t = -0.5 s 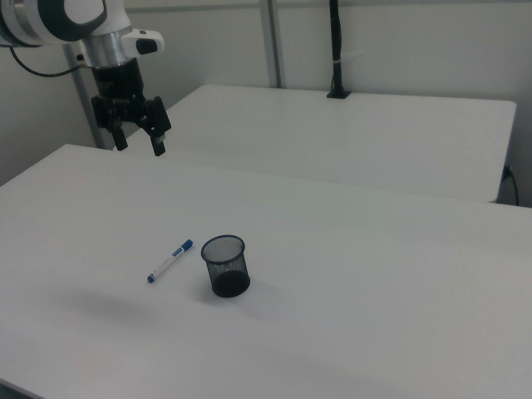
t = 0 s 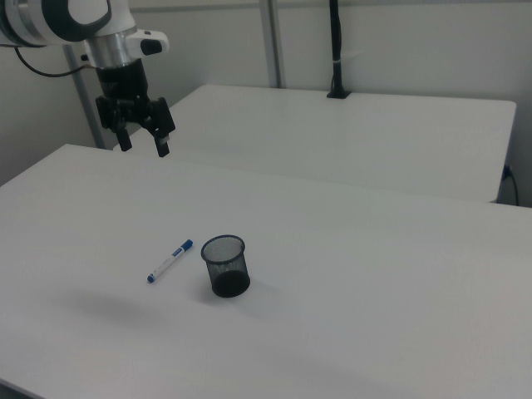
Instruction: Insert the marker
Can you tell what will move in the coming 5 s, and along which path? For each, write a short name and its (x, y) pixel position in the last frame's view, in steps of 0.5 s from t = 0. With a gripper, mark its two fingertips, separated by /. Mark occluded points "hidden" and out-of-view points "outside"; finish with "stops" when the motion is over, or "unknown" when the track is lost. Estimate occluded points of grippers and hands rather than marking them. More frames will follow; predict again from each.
blue and white marker: (170, 261) (170, 261) (170, 261) (170, 261) (170, 261) (169, 261) (174, 244) (187, 208) (204, 216) (221, 224) (230, 239)
gripper: (165, 155)/(131, 150) (172, 165)/(139, 160) (195, 202)/(164, 196) (198, 232)/(170, 226) (191, 248)/(170, 242) (186, 250)/(177, 248) (187, 246)/(182, 245) (206, 197)/(200, 195) (222, 166)/(217, 163) (243, 194)/(238, 191) (255, 218)/(249, 215)

